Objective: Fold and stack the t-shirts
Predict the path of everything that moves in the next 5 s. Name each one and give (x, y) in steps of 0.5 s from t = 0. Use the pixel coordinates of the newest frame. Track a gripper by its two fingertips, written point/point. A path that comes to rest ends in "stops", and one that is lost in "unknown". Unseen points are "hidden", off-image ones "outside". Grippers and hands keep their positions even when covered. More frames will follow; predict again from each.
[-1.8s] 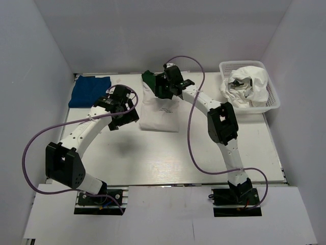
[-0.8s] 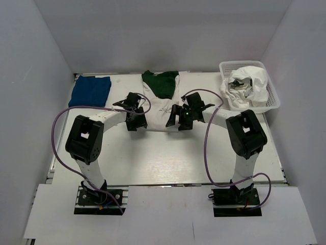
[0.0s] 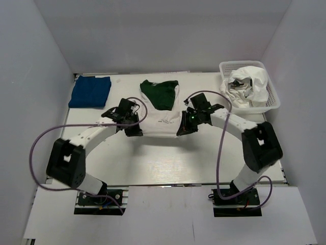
white and green t-shirt: (160, 109) (160, 119) (160, 117) (159, 115) stops
robot's left gripper: (142, 134)/(142, 134) (140, 126)/(140, 126) (140, 106)/(140, 106) (142, 99)/(142, 99) (145, 96)/(145, 96) (136, 93)/(150, 88) (147, 90)/(160, 86) (147, 98)/(160, 95) (141, 87)/(155, 83) (150, 109)/(162, 105) (145, 120)/(157, 115)
robot's right gripper: (178, 134)/(178, 134) (178, 132)/(178, 132) (178, 111)/(178, 111) (177, 103)/(177, 103) (179, 101)/(179, 101) (176, 88)/(185, 94) (166, 92)/(174, 98) (167, 94)/(175, 101) (169, 86)/(177, 90) (162, 115)/(169, 118) (164, 125)/(171, 129)

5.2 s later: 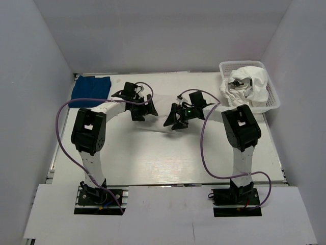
white and green t-shirt: (158, 113) (158, 114) (158, 114) (158, 113) (148, 108) (125, 95) (112, 86) (103, 83) (97, 85) (91, 87) (88, 88)
robot's left gripper: (144, 119)/(157, 115) (134, 107)/(149, 104) (135, 113)/(149, 112) (147, 112)/(148, 112) (136, 99)/(137, 99) (116, 86)/(117, 86) (99, 74)/(100, 74) (92, 73)/(93, 73) (84, 76)/(85, 76) (78, 83)/(79, 83) (67, 81)/(83, 80)
robot's right gripper: (164, 125)/(172, 128) (171, 110)/(180, 107) (177, 110)/(188, 107) (184, 110)/(197, 106) (192, 109)/(207, 105) (193, 110)/(208, 106) (193, 110)/(208, 106) (195, 109)/(210, 106) (193, 108)/(209, 105) (191, 106)/(206, 103) (188, 105)/(203, 103)

